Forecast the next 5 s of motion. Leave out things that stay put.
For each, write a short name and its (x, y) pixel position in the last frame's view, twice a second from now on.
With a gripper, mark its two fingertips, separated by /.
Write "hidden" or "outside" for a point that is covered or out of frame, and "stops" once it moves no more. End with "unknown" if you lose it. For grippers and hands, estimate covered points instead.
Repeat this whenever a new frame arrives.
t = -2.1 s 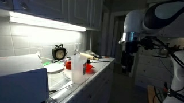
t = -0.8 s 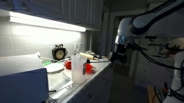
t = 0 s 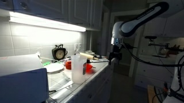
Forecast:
gripper: (117, 64)/(110, 65) (117, 63)/(110, 64) (112, 62)/(107, 64) (111, 61)/(107, 63) (111, 62)/(107, 64) (108, 61)/(105, 64) (104, 61)/(101, 64) (103, 61)/(100, 64) (103, 61)/(99, 64) (99, 61)/(96, 64) (97, 62)/(94, 65)

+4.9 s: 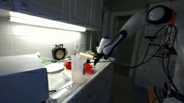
gripper: (97, 62)/(95, 65) (95, 63)/(92, 66) (94, 64)/(91, 66) (94, 64)/(91, 66) (93, 64)/(92, 66) (93, 64)/(92, 66) (93, 64)/(91, 66) (92, 63)/(90, 66) (91, 64)/(90, 66) (90, 65)/(89, 66) (90, 65)/(90, 65)

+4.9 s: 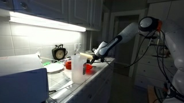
gripper: (90, 65)/(90, 65) (90, 65)/(90, 65) (91, 62)/(91, 62) (91, 62)/(91, 62) (90, 62)/(90, 63) (90, 62)/(91, 63) (90, 63)/(90, 63) (88, 64)/(88, 64) (87, 66)/(87, 66) stops

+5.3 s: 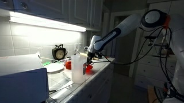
gripper: (87, 66)/(87, 66) (88, 65)/(88, 65) (88, 65)/(88, 65) (89, 64)/(89, 64) (90, 63)/(90, 64) (90, 63)/(90, 64) (89, 64)/(89, 64) (90, 64)/(90, 64) (89, 65)/(89, 65) stops

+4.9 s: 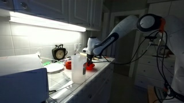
metal spoon: (89, 66) (88, 65) (88, 65) (87, 65) (87, 65) (86, 65) (86, 64) (86, 64) (86, 63) (86, 61) (86, 59)
gripper: (89, 65)/(89, 65) (88, 65)/(88, 66) (87, 66)/(88, 66) (87, 66)/(87, 66) (87, 66)/(87, 66) (86, 66)/(86, 66) (86, 66)/(86, 66) (85, 65)/(85, 66) (85, 64)/(85, 65) (85, 62)/(85, 63) (85, 61)/(85, 61)

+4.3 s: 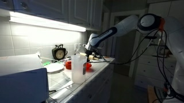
metal spoon: (86, 62) (86, 60) (85, 58) (85, 57) (85, 57) (84, 56) (84, 56) (85, 56) (86, 55) (85, 53) (83, 53)
gripper: (85, 63)/(85, 64) (85, 61)/(85, 62) (85, 60)/(85, 60) (86, 58)/(86, 59) (85, 57)/(85, 57) (85, 56)/(85, 56) (86, 56)/(86, 56) (87, 55)/(87, 55) (88, 54)/(89, 54) (88, 52)/(88, 52) (86, 51)/(86, 52)

